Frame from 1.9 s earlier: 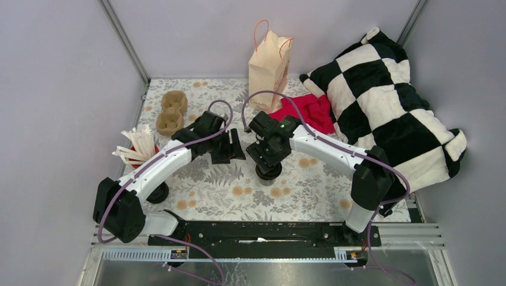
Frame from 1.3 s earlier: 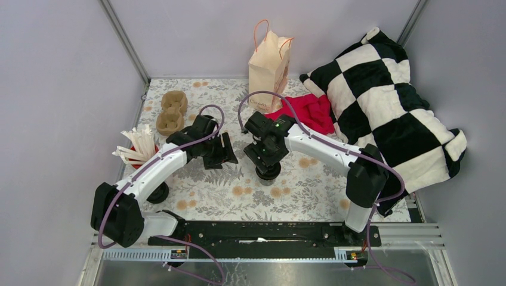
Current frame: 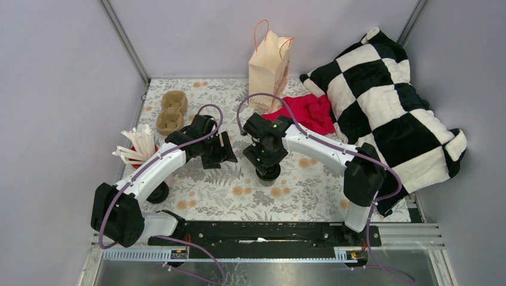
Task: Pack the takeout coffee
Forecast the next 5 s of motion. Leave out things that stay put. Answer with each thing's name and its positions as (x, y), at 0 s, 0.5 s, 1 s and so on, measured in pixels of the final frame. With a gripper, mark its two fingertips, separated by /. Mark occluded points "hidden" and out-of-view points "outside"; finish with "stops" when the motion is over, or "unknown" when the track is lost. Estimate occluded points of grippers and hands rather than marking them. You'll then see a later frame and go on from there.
robot's left gripper: (221, 166)/(236, 160) (221, 166)/(237, 160) (239, 161)/(252, 156) (258, 175)/(269, 172) (258, 175)/(267, 173) stops
robot's right gripper: (262, 174)/(276, 163) (260, 176)/(276, 163) (269, 162)/(287, 155) (270, 166)/(281, 168) (270, 169)/(279, 171) (271, 174)/(279, 177) (271, 170)/(281, 176) (270, 165)/(278, 171) (270, 165)/(278, 172) (273, 167)/(283, 173) (274, 168)/(279, 175)

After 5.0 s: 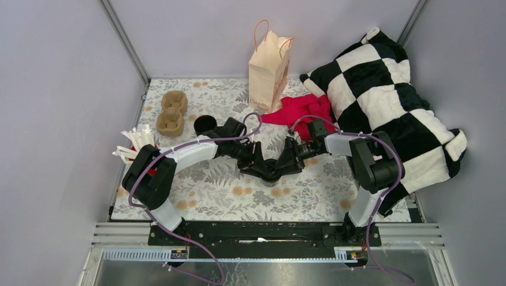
black lidded coffee cup: (270, 173) (270, 173) (270, 173) (270, 173) (269, 172) (269, 169) (268, 167) stops
robot's left gripper: (260, 177)/(267, 175) (261, 177)/(268, 175) (260, 178)/(267, 176) (261, 177)/(267, 175) (260, 179)/(267, 177) (259, 173)/(267, 171) (254, 170)/(267, 167) (247, 165)/(262, 160) (250, 157)/(262, 152) (252, 162)/(259, 159) (252, 165)/(260, 161)
robot's right gripper: (274, 168)/(279, 174) (276, 167)/(285, 172) (275, 171)/(280, 175) (275, 169)/(287, 172) (272, 179)/(281, 182) (272, 172)/(282, 178) (271, 162)/(282, 167) (269, 157)/(280, 162) (267, 152)/(277, 158) (266, 153)/(274, 159) (268, 159)/(275, 166)

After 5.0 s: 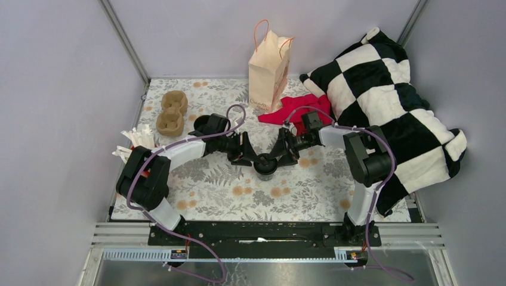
robot's left gripper: (252, 165)/(260, 161) (252, 157)/(266, 152) (254, 163)/(268, 158) (256, 161)/(268, 157) (255, 161)/(266, 155) (257, 161)/(267, 155) (259, 159)/(267, 150) (258, 158)/(265, 152) (257, 157)/(264, 152) (252, 151)/(265, 144) (233, 137)/(251, 132)
robot's right gripper: (268, 158)/(276, 165) (269, 154)/(280, 160) (272, 163)/(282, 169) (270, 170)/(278, 176) (269, 170)/(276, 175) (269, 169)/(275, 175) (268, 169)/(275, 175) (269, 168)/(273, 175) (269, 168)/(272, 175) (268, 159)/(280, 167) (266, 150)/(283, 145)

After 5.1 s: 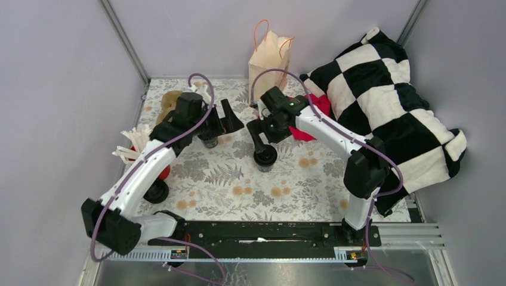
black lidded coffee cup: (266, 159) (280, 156) (296, 153) (328, 151) stops
robot's left gripper: (224, 130)/(243, 125) (215, 134)/(235, 129) (215, 135)/(235, 129) (221, 136)/(240, 130) (222, 130)/(242, 126) (211, 111)/(233, 106) (174, 100)/(185, 96) (174, 113)/(181, 110) (181, 111)/(185, 110) (182, 111)/(183, 111) (179, 110)/(180, 109)
robot's right gripper: (258, 151)/(276, 142) (259, 159)/(274, 147) (270, 156)/(287, 146) (322, 147)/(343, 149) (321, 146)/(344, 148) (312, 128)/(335, 130) (291, 143)/(312, 141) (286, 145)/(306, 144) stops

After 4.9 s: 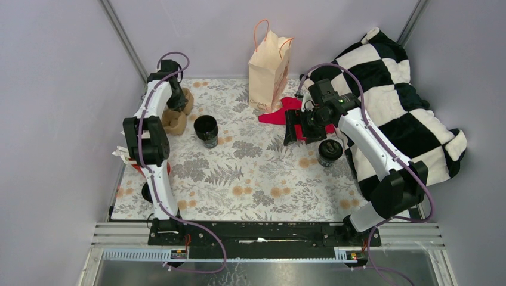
brown cardboard cup carrier: (176, 110) (178, 111) (179, 111) (179, 111) (180, 111) (180, 111) (179, 108) (175, 102) (193, 91) (218, 78) (237, 70)
robot's left gripper: (180, 110)/(181, 110) (179, 112)/(183, 111) (182, 112)/(187, 110) (184, 113)/(188, 112) (183, 112)/(186, 111) (184, 112)/(184, 112) (181, 111)/(181, 111) (179, 104)/(179, 104) (181, 66)/(181, 66) (210, 73)/(210, 73) (239, 81)/(239, 81)
robot's right gripper: (285, 144)/(305, 142) (284, 145)/(304, 143) (284, 145)/(304, 143) (284, 145)/(304, 143) (284, 145)/(304, 144) (284, 145)/(304, 144) (284, 145)/(304, 144) (284, 145)/(303, 144) (282, 139)/(302, 138) (248, 119)/(267, 114) (235, 115)/(254, 107)

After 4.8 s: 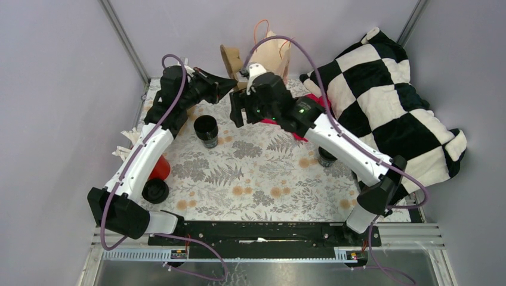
brown cardboard cup carrier: (235, 70) (241, 72) (255, 77) (273, 83) (292, 91) (310, 106) (312, 110) (310, 111) (309, 112) stops
robot's left gripper: (235, 80)/(235, 80) (242, 82)/(242, 82) (247, 84)/(247, 84) (247, 86)/(247, 86) (230, 67)/(246, 57) (241, 65)/(255, 64) (240, 51)/(254, 50) (247, 48)/(255, 48) (252, 49)/(253, 49) (253, 51)/(253, 51) (239, 62)/(239, 62)
robot's right gripper: (232, 115)/(251, 107) (240, 109)/(261, 100) (244, 103)/(256, 98) (252, 100)/(252, 100) (306, 107)/(306, 107) (323, 125)/(323, 125) (320, 129)/(320, 129) (319, 130)/(319, 130) (319, 131)/(319, 131) (318, 131)/(318, 131) (314, 127)/(314, 127)

